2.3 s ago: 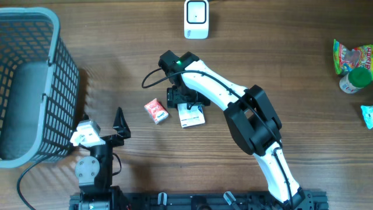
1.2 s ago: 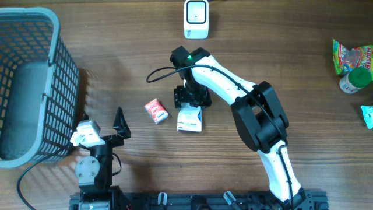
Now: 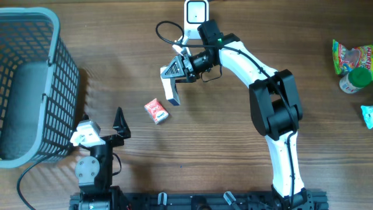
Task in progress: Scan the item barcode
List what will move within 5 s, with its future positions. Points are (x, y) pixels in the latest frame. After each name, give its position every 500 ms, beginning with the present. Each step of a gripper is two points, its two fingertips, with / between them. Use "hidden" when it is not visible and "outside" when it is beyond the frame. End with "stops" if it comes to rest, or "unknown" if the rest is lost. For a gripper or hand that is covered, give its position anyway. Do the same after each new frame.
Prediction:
white and blue box: (170, 86) (192, 51) hidden (210, 2) (205, 6) (198, 7) (191, 9) (229, 25) (297, 53) (324, 72) (318, 72)
robot's right gripper: (163, 76)/(170, 80) (181, 42)/(198, 37) (198, 5)/outside outside (189, 8)/outside (177, 11)/outside (176, 13)/outside outside (324, 37)/(345, 26) (315, 58)/(345, 61) (229, 53)/(252, 61)

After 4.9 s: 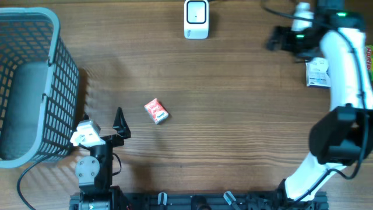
small red tissue pack: (156, 111) (156, 111) (156, 111) hidden (194, 94) (194, 94) (194, 103) (199, 103) stops
robot's right gripper: (257, 46)/(282, 53) (162, 106)/(176, 108) (144, 104)/(144, 104) (154, 121)/(154, 121) (196, 99)/(196, 99) (184, 75)/(184, 75) (181, 102)/(181, 102) (196, 118)/(199, 117) (187, 106)/(212, 106) (202, 94)/(221, 109) (203, 94)/(218, 108)

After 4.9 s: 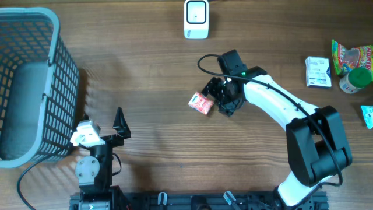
small red tissue pack: (201, 103) (201, 103) (200, 103) (198, 105) (187, 108) (178, 103) (177, 96) (175, 91) (175, 67) hidden hidden
robot's right gripper: (203, 95)/(219, 109) (204, 97)/(218, 109) (204, 97)/(216, 108) (207, 105)/(208, 105) (190, 111)/(191, 112) (182, 104)/(183, 105) (183, 102)/(183, 103) (183, 99)/(183, 100) (177, 66)/(177, 66) (213, 14)/(214, 14) (211, 1)/(213, 1)

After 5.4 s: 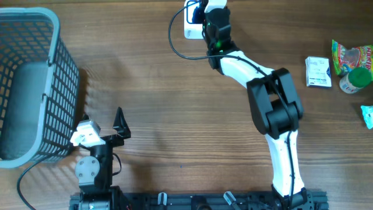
small red tissue pack: hidden (197, 8) (241, 4) (341, 99) (345, 107) (347, 111) stops
robot's right gripper: outside (202, 8)/(203, 8) (273, 15)/(275, 15) (352, 97)/(353, 97) (340, 87)/(362, 107) (303, 48)/(326, 67) (279, 85)/(304, 92) (277, 96)/(315, 82) (272, 116)/(317, 96) (260, 114)/(298, 98) (260, 110)/(295, 100)

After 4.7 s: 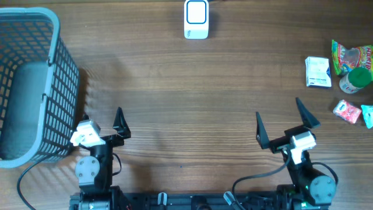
robot's left gripper: (89, 115)/(118, 109) (89, 115)/(118, 109) (89, 115)/(118, 109) (89, 115)/(118, 109) (90, 115)/(119, 109) (98, 111)/(130, 112) stops
robot's right gripper: (258, 112)/(295, 98) (263, 110)/(296, 104) (268, 108)/(301, 105) stops

